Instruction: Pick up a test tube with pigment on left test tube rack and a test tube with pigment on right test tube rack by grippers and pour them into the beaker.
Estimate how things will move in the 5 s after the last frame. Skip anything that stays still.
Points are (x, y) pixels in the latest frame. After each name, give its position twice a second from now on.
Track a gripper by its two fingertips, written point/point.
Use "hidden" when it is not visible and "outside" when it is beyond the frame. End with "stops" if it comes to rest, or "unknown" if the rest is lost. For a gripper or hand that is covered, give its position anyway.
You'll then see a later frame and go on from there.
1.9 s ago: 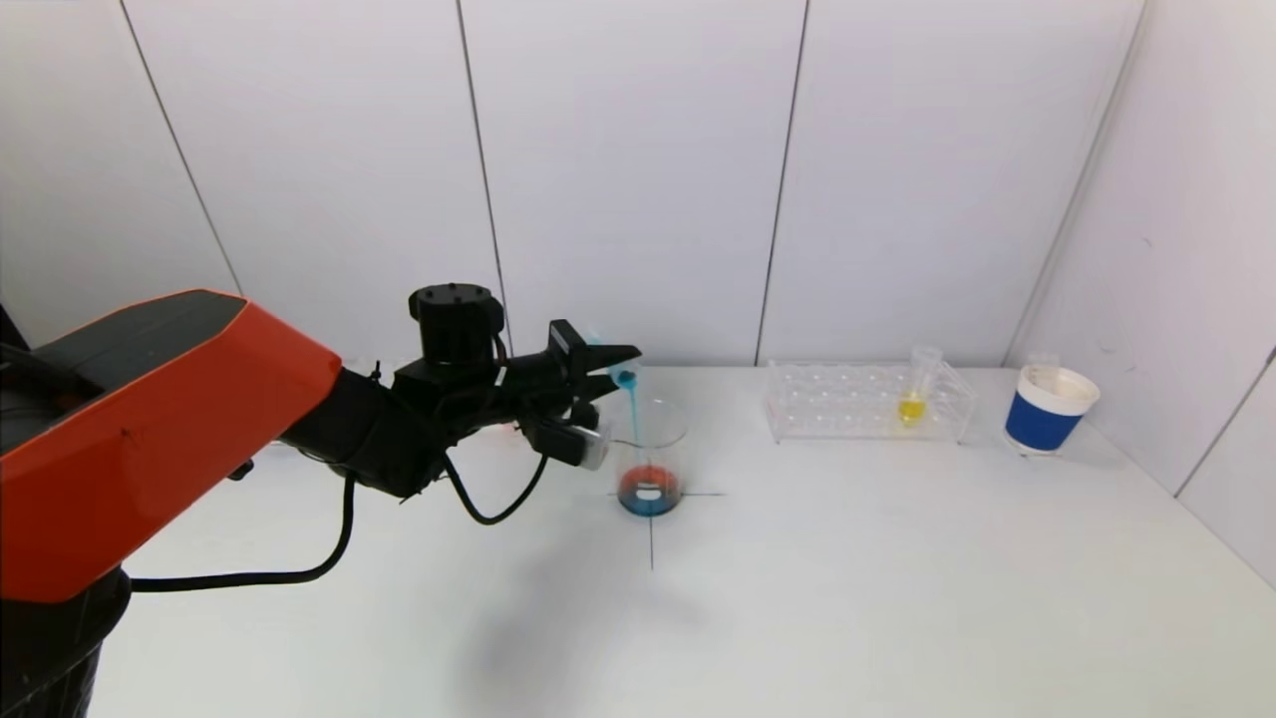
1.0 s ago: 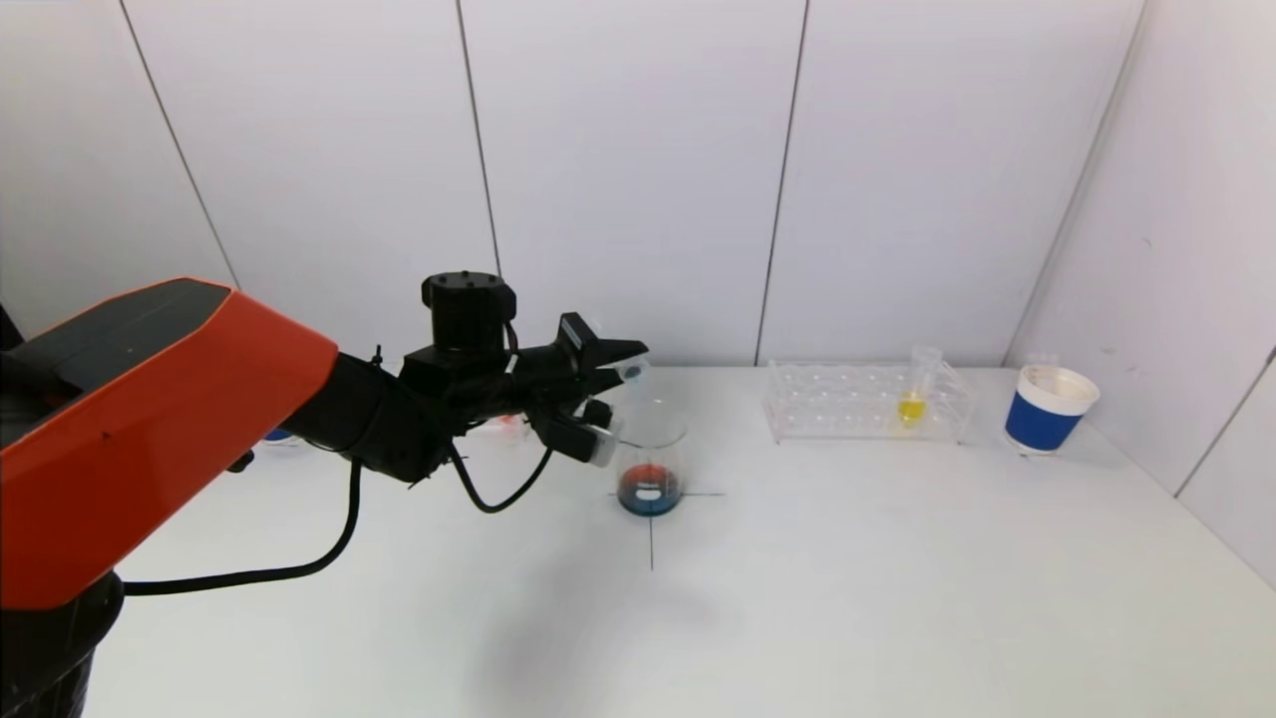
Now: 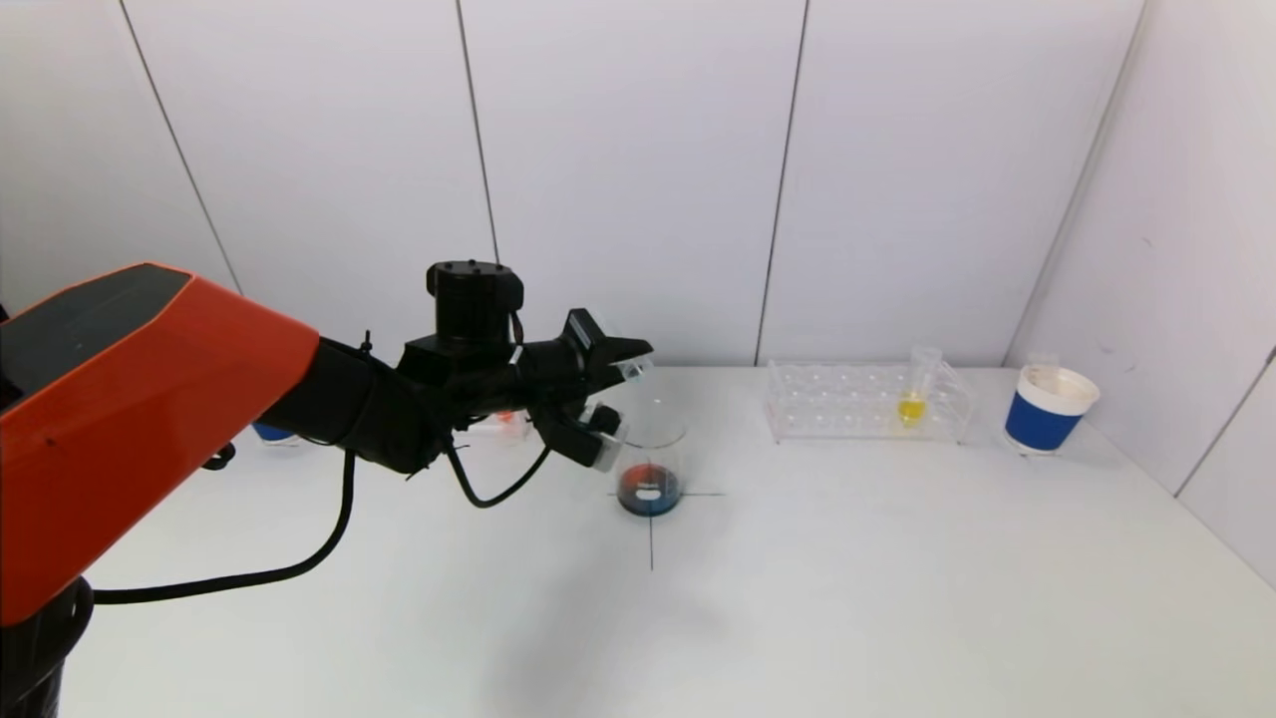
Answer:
clear test tube with blue pigment: (614, 347) (618, 347) (622, 343) (621, 342) (613, 326) (591, 279) (565, 216) (481, 189) (365, 195) (264, 218) (209, 272)
robot's left gripper: (646, 339)/(639, 355) (650, 342)/(641, 356) (652, 340)/(643, 354) (650, 336)/(643, 352) (647, 309)/(645, 330) (621, 236)/(631, 257) (574, 171)/(593, 186) (474, 143)/(498, 151) (346, 135)/(373, 139) (224, 166)/(252, 165) (173, 227)/(200, 225)

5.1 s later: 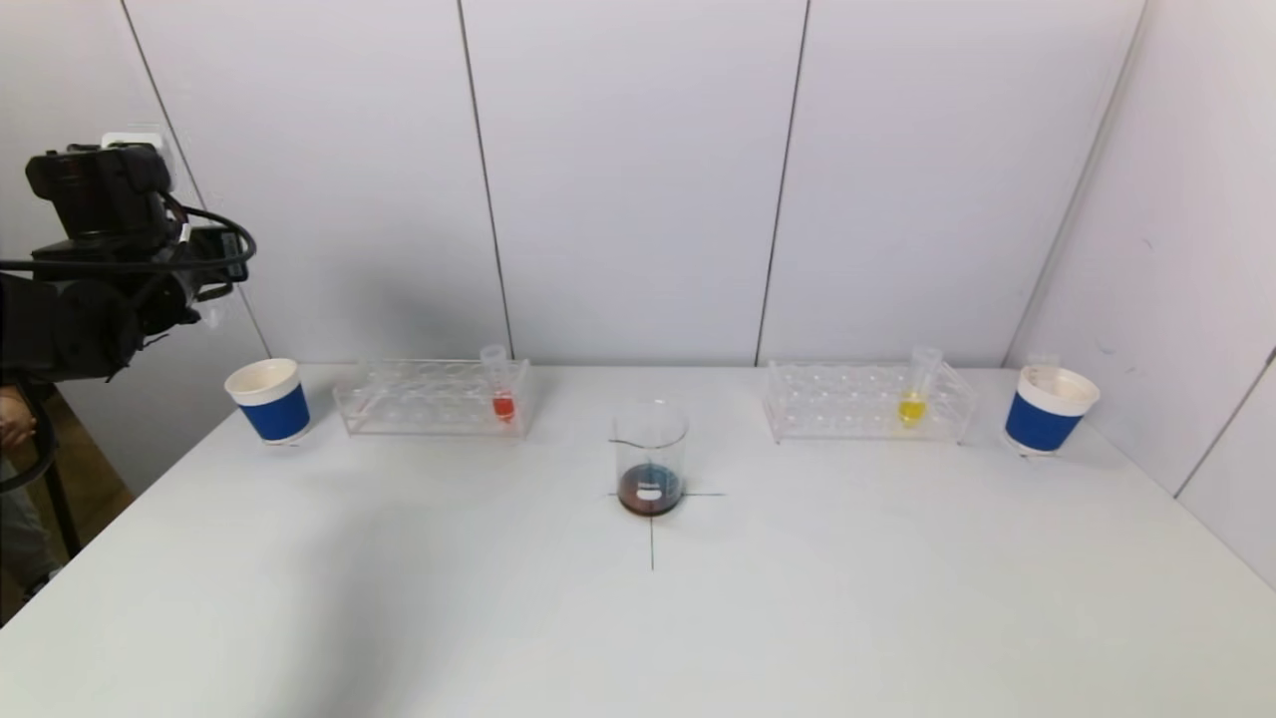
clear test tube with blue pigment: (201, 279) (213, 303) (239, 332) (259, 361) (266, 378) (267, 381) stops
robot's left gripper: (170, 235)/(196, 232) (178, 263)/(202, 260) (212, 288)/(234, 285) (229, 314)/(250, 311) (234, 331)/(255, 328) (234, 333)/(255, 330) (235, 333)/(255, 330) (234, 329)/(254, 326) (219, 331)/(264, 324) (197, 336)/(286, 322) (199, 334)/(288, 320)

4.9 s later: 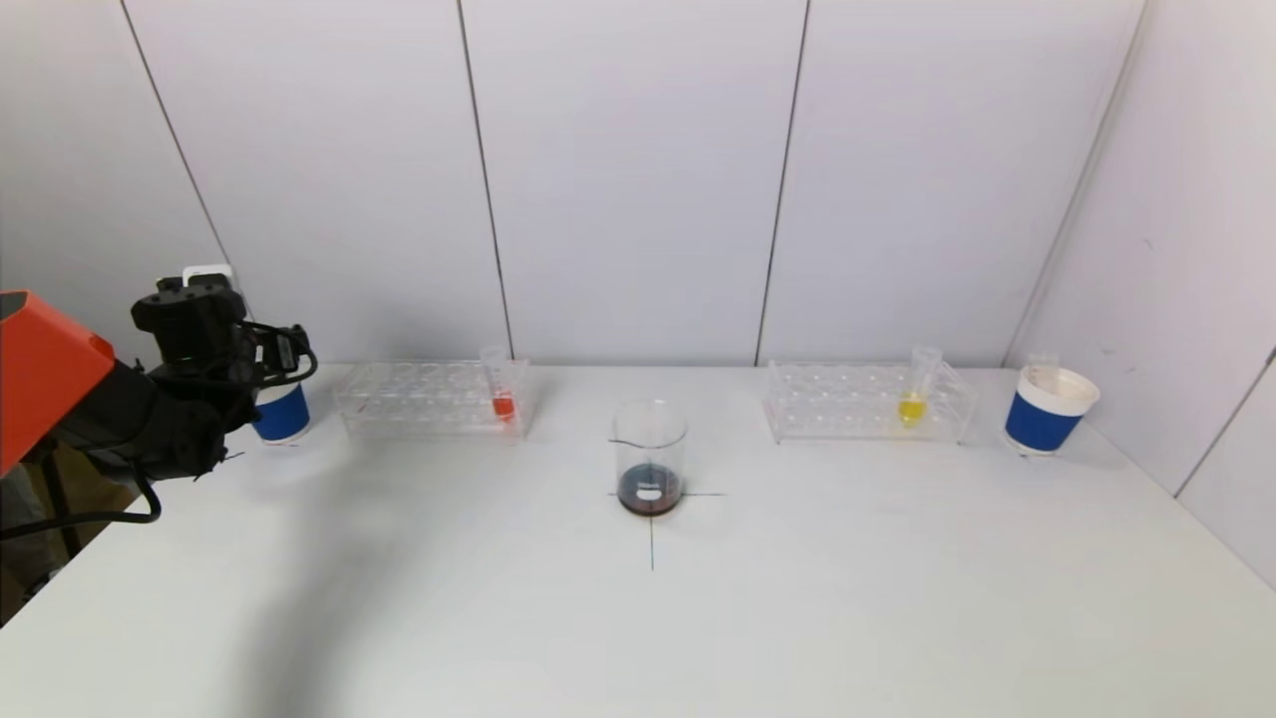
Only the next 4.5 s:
robot's left gripper: (197, 335)/(287, 321) (234, 302)/(324, 292) (260, 249)/(360, 242) (150, 224)/(285, 216) outside/(33, 319) outside outside outside outside outside

